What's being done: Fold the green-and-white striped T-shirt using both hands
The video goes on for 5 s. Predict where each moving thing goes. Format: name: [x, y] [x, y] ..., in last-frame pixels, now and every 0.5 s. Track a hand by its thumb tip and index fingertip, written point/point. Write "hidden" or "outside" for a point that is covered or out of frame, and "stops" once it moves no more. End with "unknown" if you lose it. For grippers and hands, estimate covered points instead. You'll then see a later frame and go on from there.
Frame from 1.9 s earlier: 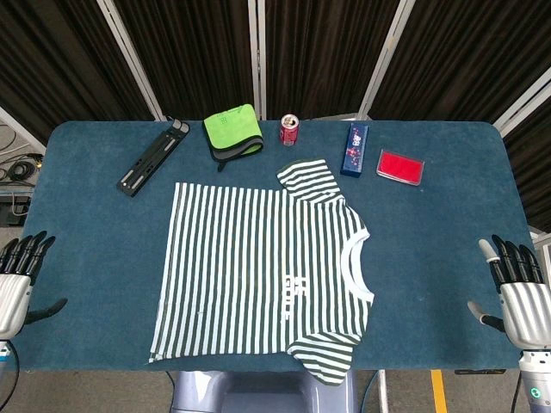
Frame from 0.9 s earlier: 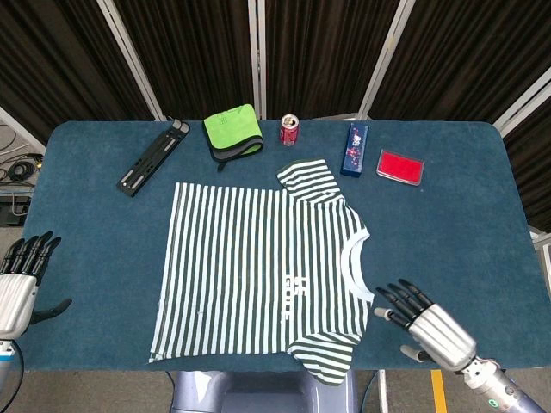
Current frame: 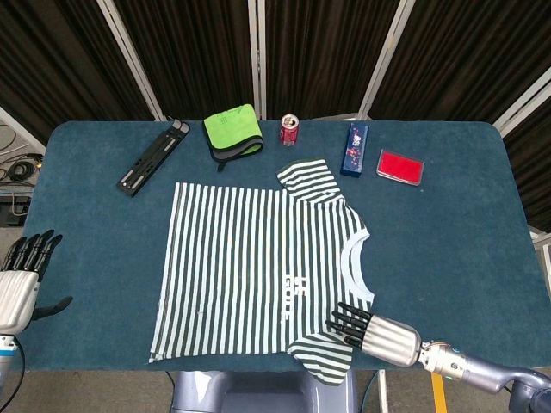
left robot hand: [71, 299]/[61, 236] [71, 299]/[60, 236] [71, 299]/[60, 236] [70, 298]/[59, 236] [81, 301]/[74, 239] [108, 316]/[111, 269] [148, 348]/[161, 326] [150, 359]/[163, 339] [153, 366]/[166, 346] [157, 359]/[168, 342] [159, 353]/[168, 342]
right robot hand: [353, 344]/[345, 340] [344, 341]/[335, 336] [339, 339]/[329, 334] [336, 340]/[325, 335] [335, 340]/[326, 333] [334, 339]/[326, 331] stops

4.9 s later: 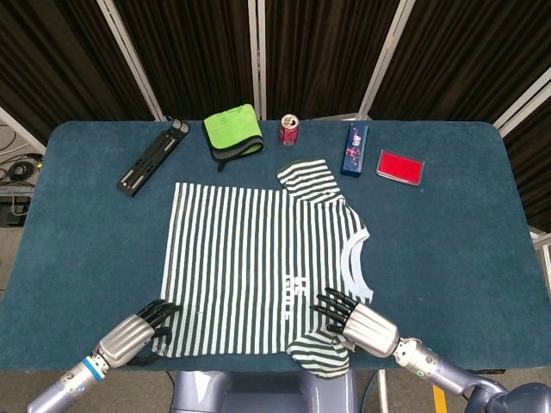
green-and-white striped T-shirt: [263, 270] [263, 270] [263, 271] [261, 287] [259, 301] [258, 306] [260, 282] [261, 268] [261, 262] [261, 258] [261, 256]
left robot hand: [159, 354]/[168, 342] [160, 347]/[166, 340] [162, 351]/[167, 345] [156, 376]/[162, 371] [152, 394]/[158, 390] [152, 387]/[158, 382] [155, 329]/[160, 322] [160, 283]/[166, 275] [163, 258]/[168, 250] [164, 243]/[168, 235] [165, 238]/[169, 230]
right robot hand: [334, 336]/[327, 328] [334, 336]/[327, 328] [333, 338]/[326, 330] [333, 361]/[326, 355] [332, 380]/[325, 375] [332, 378]/[326, 373] [337, 320]/[330, 313] [336, 271]/[329, 262] [332, 246]/[325, 237] [329, 231]/[323, 221] [329, 225]/[323, 215]

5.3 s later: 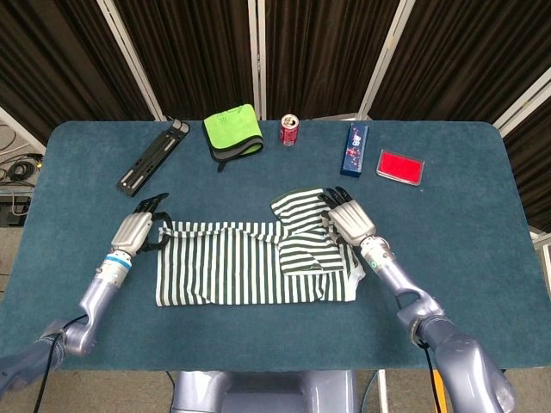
left robot hand: [166, 237]/[170, 229] [164, 235]/[172, 213] [159, 229]/[158, 184] [157, 225]/[155, 180] [152, 225]/[150, 179] [132, 232]/[126, 185] [96, 252]/[88, 203] [94, 249]/[86, 199] [92, 246]/[84, 198] stops
right robot hand: [328, 224]/[323, 214] [326, 223]/[321, 213] [326, 221]/[321, 212] [329, 219]/[324, 206] [335, 227]/[320, 187] [342, 222]/[324, 173] [348, 215]/[329, 166] [336, 211]/[316, 173] [311, 207]/[298, 179] [299, 204]/[289, 184] [300, 203]/[293, 188]

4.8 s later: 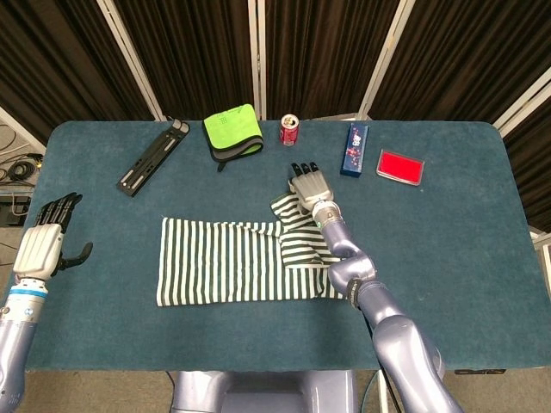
left robot hand: [90, 244]/[82, 196] [92, 244]/[83, 197] [95, 247]/[87, 198] [98, 249]/[91, 200] [102, 251]/[95, 202] [105, 253]/[99, 204] [106, 254]/[101, 205] [108, 256]/[103, 206] [109, 258]/[105, 207] [112, 262]/[110, 212] [119, 270]/[122, 218]
right robot hand: [300, 204]/[291, 184] [301, 202]/[296, 193] [301, 201]/[295, 192] [298, 203]/[293, 196] [296, 211]/[290, 205] [298, 224]/[291, 219] [296, 232]/[289, 226] [299, 246]/[291, 241] [305, 263]/[295, 257] [344, 270]/[321, 247] [396, 274]/[375, 230]

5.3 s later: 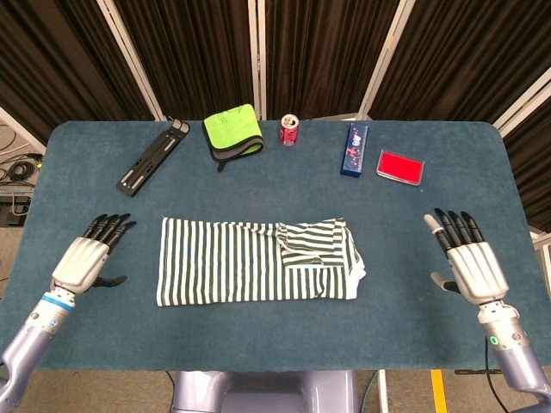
green-and-white striped T-shirt: [259, 261] [259, 261] [259, 261] [259, 261] [259, 261] [260, 261] [260, 261] [249, 262] [225, 264] [189, 265] [165, 265]
left robot hand: [126, 278]/[135, 223] [142, 279]/[156, 255] [152, 280]/[167, 263] [159, 278]/[175, 264] [165, 275]/[182, 264] [172, 271]/[182, 265] [174, 267]/[182, 263] [159, 266]/[166, 262] [132, 266]/[139, 263] [93, 263]/[101, 260] [72, 257]/[80, 252]
right robot hand: [433, 275]/[427, 218] [444, 277]/[454, 218] [449, 277]/[463, 218] [450, 276]/[465, 217] [451, 275]/[467, 217] [450, 276]/[467, 217] [450, 276]/[467, 217] [449, 277]/[464, 217] stops

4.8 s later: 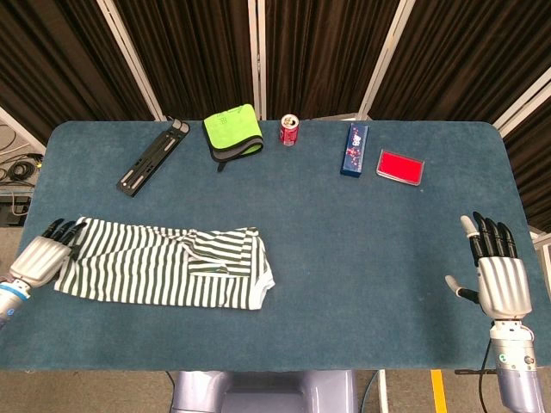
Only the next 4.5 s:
green-and-white striped T-shirt: [166, 265] [164, 265] [190, 264] [200, 265] [209, 267] stops
left robot hand: [68, 260]/[75, 256] [79, 252]/[87, 246] [135, 250]/[143, 244] [176, 255]/[184, 248] [215, 266]/[223, 260] [235, 272]/[243, 265] [236, 274]/[248, 256] [226, 271]/[243, 225] [188, 267]/[199, 215] [153, 269]/[158, 215]

